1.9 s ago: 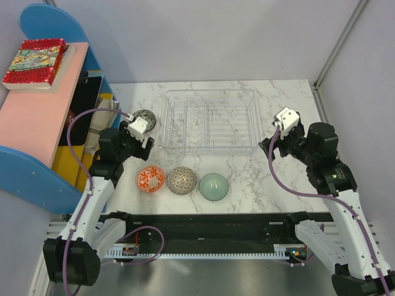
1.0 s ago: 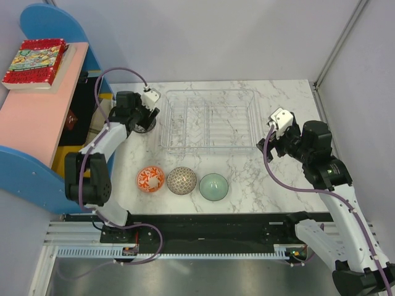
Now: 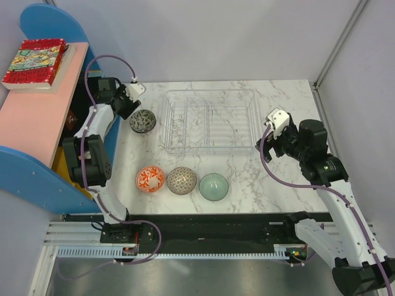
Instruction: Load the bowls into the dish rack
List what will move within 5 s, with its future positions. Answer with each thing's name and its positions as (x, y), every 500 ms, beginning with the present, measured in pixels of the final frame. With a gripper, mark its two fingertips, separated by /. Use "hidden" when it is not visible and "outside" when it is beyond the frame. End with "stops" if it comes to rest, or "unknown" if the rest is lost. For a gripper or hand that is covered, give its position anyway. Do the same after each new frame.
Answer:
robot's left gripper: (122, 103)/(131, 112) (136, 104)/(143, 115) (126, 123)/(134, 134) (121, 116)/(130, 125) (106, 101)/(118, 109) (107, 106)/(119, 114) (124, 115)/(133, 124) (132, 114)/(139, 122) (136, 115)/(138, 117) (137, 112)/(137, 112) (138, 108)/(138, 108)
robot's right gripper: (256, 146)/(273, 129) (255, 146)/(272, 129) (255, 146)/(272, 129) (255, 146)/(272, 129) (254, 147)/(271, 130) (254, 147)/(270, 130) (253, 148)/(269, 131) (253, 150)/(268, 132) (253, 150)/(268, 132) (251, 151)/(266, 133) (243, 143)/(257, 128)

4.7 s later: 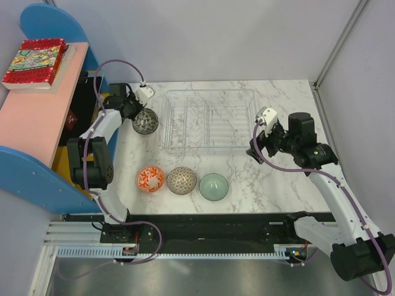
black floral bowl with pink outside: (145, 121) (146, 120) (146, 115) (159, 111) (179, 112) (192, 117) (196, 120) stops
robot's left gripper: (138, 111)/(138, 111) (139, 109)/(139, 109) (139, 106)/(139, 106) (146, 96)/(146, 96) (177, 96)/(177, 96) (189, 103)/(189, 103) (192, 105)/(192, 105) stops
robot's right gripper: (247, 151)/(260, 135) (240, 136)/(254, 121) (237, 133)/(250, 120) (226, 122)/(237, 113) (215, 114)/(222, 111) (210, 111)/(214, 111) (207, 118)/(211, 117) (204, 120)/(207, 119) (202, 121)/(206, 121) stops

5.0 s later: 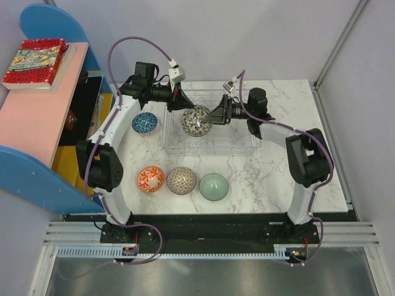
black floral bowl with pink outside: (197, 121) (200, 122) (213, 101) (216, 107) hidden hidden hidden hidden hidden hidden hidden
robot's left gripper: (195, 107)/(195, 107) (189, 100)/(193, 113) (144, 110)/(155, 116) (138, 123)/(152, 128) (134, 122)/(149, 127) (132, 124)/(147, 129) (132, 126)/(147, 131) (132, 127)/(147, 131) (132, 127)/(146, 132) (132, 128)/(146, 132) (129, 125)/(144, 129)
robot's right gripper: (202, 121)/(204, 122) (203, 126)/(208, 128) (214, 98)/(225, 93) (213, 108)/(222, 98) (205, 105)/(213, 93) (201, 109)/(207, 96) (195, 114)/(199, 100) (194, 114)/(197, 99) (195, 118)/(199, 99) (197, 114)/(200, 95) (197, 115)/(202, 95)

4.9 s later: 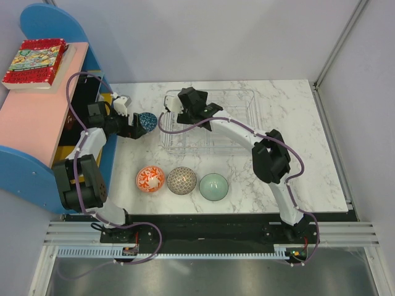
blue patterned bowl: (144, 123) (144, 123) (144, 123) (145, 123) (147, 123) (147, 116) (164, 120) (184, 134) (188, 134) (188, 132) (188, 130)
robot's left gripper: (131, 127)/(146, 131) (125, 115)/(141, 117) (131, 123)/(147, 126) (134, 127)/(149, 130) (143, 124)/(143, 124) (134, 111)/(134, 111) (174, 121)/(174, 121) (186, 127)/(186, 127) (190, 127)/(190, 127) (189, 123)/(189, 123) (189, 121)/(189, 121)
robot's right gripper: (197, 114)/(201, 94) (198, 112)/(208, 91) (203, 111)/(216, 90) (213, 107)/(229, 87) (214, 111)/(229, 92) (213, 111)/(229, 96) (203, 117)/(213, 110) (201, 128)/(205, 125) (199, 129)/(201, 128) (197, 134)/(199, 133) (197, 133)/(198, 133)

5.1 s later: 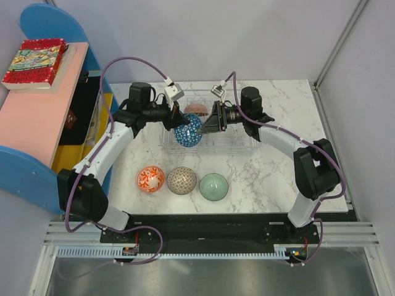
blue patterned bowl: (188, 130) (188, 130) (188, 130) (194, 130) (211, 115) (209, 124) (207, 127) (205, 127) (203, 128) (202, 129) (199, 130)
robot's left gripper: (190, 121)/(190, 121) (190, 120)/(190, 120) (188, 117)/(191, 124) (169, 110)/(180, 124) (140, 125)/(154, 133) (140, 133)/(154, 141) stops
robot's right gripper: (197, 133)/(198, 133) (198, 131)/(197, 132) (198, 131)/(197, 132) (200, 130)/(205, 130) (210, 118)/(222, 111) (207, 129)/(217, 116) (203, 132)/(213, 119) (203, 131)/(212, 116) (202, 132)/(210, 117) (201, 135)/(208, 119) (198, 134)/(204, 118)

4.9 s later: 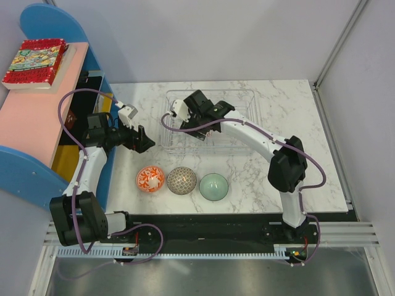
robot's right gripper: (199, 134)/(205, 118) (196, 134)/(201, 118) (197, 136)/(199, 120) (197, 137)/(198, 121) (197, 138)/(198, 120) (198, 139)/(199, 119) (197, 136)/(196, 117) (199, 137)/(196, 118) stops

